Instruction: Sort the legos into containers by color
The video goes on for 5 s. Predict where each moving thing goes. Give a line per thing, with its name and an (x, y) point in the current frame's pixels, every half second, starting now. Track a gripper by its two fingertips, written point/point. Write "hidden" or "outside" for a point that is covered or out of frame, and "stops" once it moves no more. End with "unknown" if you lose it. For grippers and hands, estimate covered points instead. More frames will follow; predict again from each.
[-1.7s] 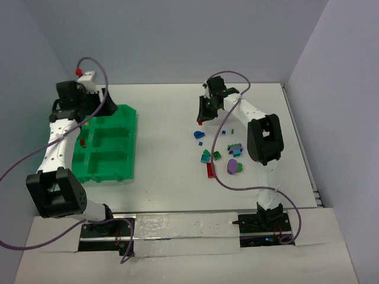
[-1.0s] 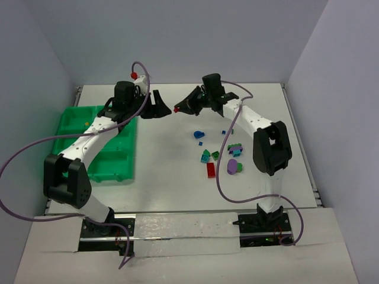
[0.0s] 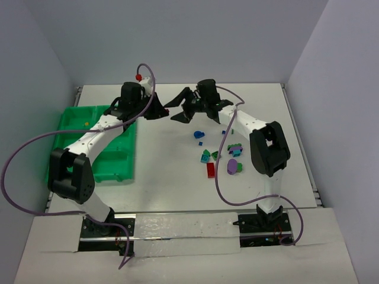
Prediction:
small red lego: (167, 111) hidden hidden hidden hidden hidden (82, 140) (82, 140) hidden hidden hidden
long red lego brick: (211, 170) (211, 170) (211, 170) (211, 170) (211, 170) (211, 170) (211, 170) (199, 131) (181, 111) (169, 110) (168, 110)
robot's left gripper: (167, 113)/(167, 113) (111, 122)/(112, 122) (74, 142)/(75, 142) (69, 144)/(80, 141) (65, 137)/(79, 135) (65, 137)/(79, 135) (64, 134)/(83, 132) (81, 112)/(99, 113) (146, 115)/(158, 118) (160, 119)/(172, 121) (164, 114)/(167, 115)
robot's right gripper: (164, 107)/(170, 117) (182, 110)/(196, 116) (197, 131)/(212, 129) (207, 158)/(220, 154) (205, 172)/(219, 166) (205, 172)/(219, 168) (207, 171)/(214, 169) (193, 127)/(200, 127) (177, 102)/(181, 106) (163, 106)/(168, 111) (159, 108)/(163, 113)

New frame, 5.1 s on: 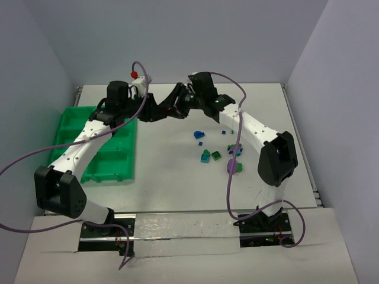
long red lego brick: (168, 110) (93, 127) (69, 136) (73, 135) (78, 140) (80, 144) (80, 144) (80, 144) (80, 144) (80, 144) hidden
purple oval lego: (232, 166) (232, 166) (232, 166) (232, 166) (232, 166) (232, 166) (232, 166) (232, 166) (232, 166) (230, 166) (214, 156)
robot's left gripper: (162, 114)/(165, 115) (90, 129)/(95, 129) (64, 145)/(68, 144) (74, 140)/(78, 140) (69, 141)/(82, 140) (76, 117)/(90, 120) (88, 108)/(102, 113) (96, 107)/(110, 112) (96, 107)/(110, 112) (97, 107)/(111, 112) (112, 104)/(126, 106)
robot's right gripper: (158, 107)/(164, 113) (180, 97)/(192, 106) (182, 105)/(194, 108) (186, 109)/(199, 111) (192, 113)/(206, 113) (219, 137)/(231, 132) (235, 169)/(242, 160) (241, 168)/(243, 158) (238, 172)/(239, 162) (238, 172)/(238, 166) (227, 149)/(228, 143)

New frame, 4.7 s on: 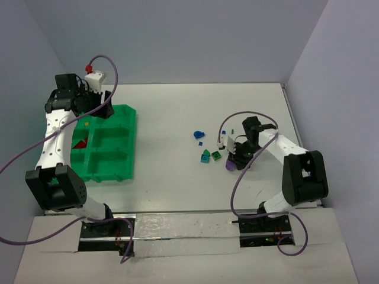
purple oval lego: (231, 164) (205, 152) (179, 140) (168, 134) (152, 127) (109, 130) (66, 156) (64, 164) (71, 165) (74, 167) hidden
green square lego: hidden hidden hidden hidden hidden hidden (173, 138) (164, 131) (155, 123) (155, 112) (154, 111)
robot's left gripper: (99, 107)/(114, 112) (131, 105)/(142, 105) (158, 127)/(165, 123) (166, 130)/(171, 127) (165, 129)/(167, 127) (95, 125)/(99, 123) (60, 157)/(68, 156) (60, 161)/(67, 160) (60, 159)/(77, 156) (105, 114)/(118, 117) (138, 110)/(147, 120)
robot's right gripper: (238, 169)/(238, 163) (205, 143)/(206, 136) (178, 143)/(179, 135) (175, 140)/(176, 133) (173, 138)/(175, 131) (175, 141)/(178, 134) (173, 141)/(176, 134) (164, 134)/(167, 128) (155, 129)/(158, 125) (156, 105)/(157, 107) (152, 111)/(152, 114)

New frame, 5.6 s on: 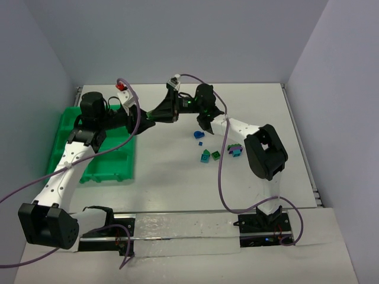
green square lego: (150, 115) (141, 109) (133, 102) hidden hidden (118, 119) (119, 120) (119, 120) (119, 120) (119, 120) hidden
robot's left gripper: (151, 115)/(155, 122) (152, 115)/(154, 120) (141, 113)/(144, 116) (116, 116)/(121, 116) (110, 116)/(115, 116) (106, 110)/(116, 111) (117, 105)/(127, 108) (124, 103)/(133, 106) (128, 106)/(138, 109) (129, 108)/(138, 110) (136, 111)/(143, 114)
robot's right gripper: (149, 115)/(149, 119) (149, 115)/(149, 119) (158, 109)/(160, 119) (195, 96)/(201, 103) (209, 109)/(222, 109) (226, 130)/(241, 125) (240, 146)/(245, 132) (238, 156)/(235, 141) (236, 158)/(233, 144) (234, 156)/(232, 145) (226, 143)/(226, 132)

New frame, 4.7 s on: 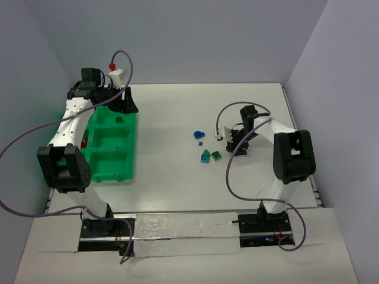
flat green lego plate: hidden (208, 123) (189, 136) (184, 140) hidden hidden hidden (183, 160) (183, 151) (185, 149) (183, 147)
purple and orange curved lego: hidden (211, 125) (193, 137) (187, 141) (184, 143) (182, 143) (183, 145) (185, 157) (184, 146) (185, 144) (184, 142)
teal lego brick: hidden (214, 127) (197, 138) (191, 142) (188, 144) (186, 144) (187, 146) (187, 152) (185, 141) (185, 139) (184, 136)
robot's left gripper: (129, 108)/(138, 110) (140, 115)/(147, 120) (172, 120)/(173, 135) (185, 134)/(182, 150) (186, 136)/(183, 152) (186, 141)/(183, 153) (185, 143)/(183, 151) (182, 151)/(182, 158) (181, 142)/(182, 147) (182, 141)/(184, 146) (180, 137)/(184, 145)
robot's right gripper: (234, 155)/(232, 144) (215, 132)/(215, 121) (194, 144)/(191, 138) (189, 147)/(185, 142) (186, 151)/(181, 145) (185, 151)/(180, 145) (186, 151)/(179, 141) (191, 139)/(191, 126) (187, 149)/(186, 136) (184, 146)/(183, 140) (183, 145)/(182, 141)

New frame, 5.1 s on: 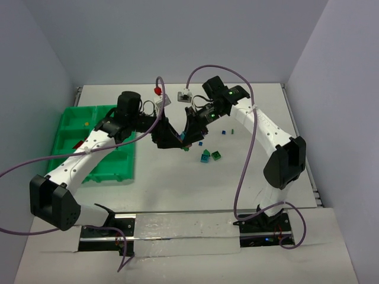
flat green lego plate: (183, 147) (180, 136) (179, 131) (178, 132) (168, 135) (124, 109) (115, 115) (113, 116) hidden hidden hidden
purple and orange curved lego: (184, 141) (182, 132) (181, 127) (181, 127) (187, 121) (189, 118) (190, 118) (187, 119) (177, 123) (172, 125) (172, 127)
teal lego brick: (184, 136) (183, 127) (182, 122) (182, 122) (189, 116) (192, 114) (192, 114) (189, 115) (180, 118) (174, 121) (173, 122)
robot's left gripper: (178, 135)/(182, 144) (170, 126)/(174, 132) (172, 123)/(174, 126) (172, 125)/(173, 127) (158, 124)/(161, 127) (116, 105)/(122, 106) (109, 108)/(115, 109) (108, 102)/(124, 105) (149, 109)/(154, 115) (163, 119)/(165, 125) (168, 120)/(168, 125)
robot's right gripper: (182, 144)/(182, 140) (180, 128)/(180, 125) (179, 129)/(178, 127) (179, 129)/(179, 127) (186, 122)/(186, 120) (188, 121)/(190, 118) (188, 121)/(190, 118) (187, 119)/(189, 117) (176, 124)/(176, 121) (171, 128)/(171, 125) (170, 130)/(170, 127)

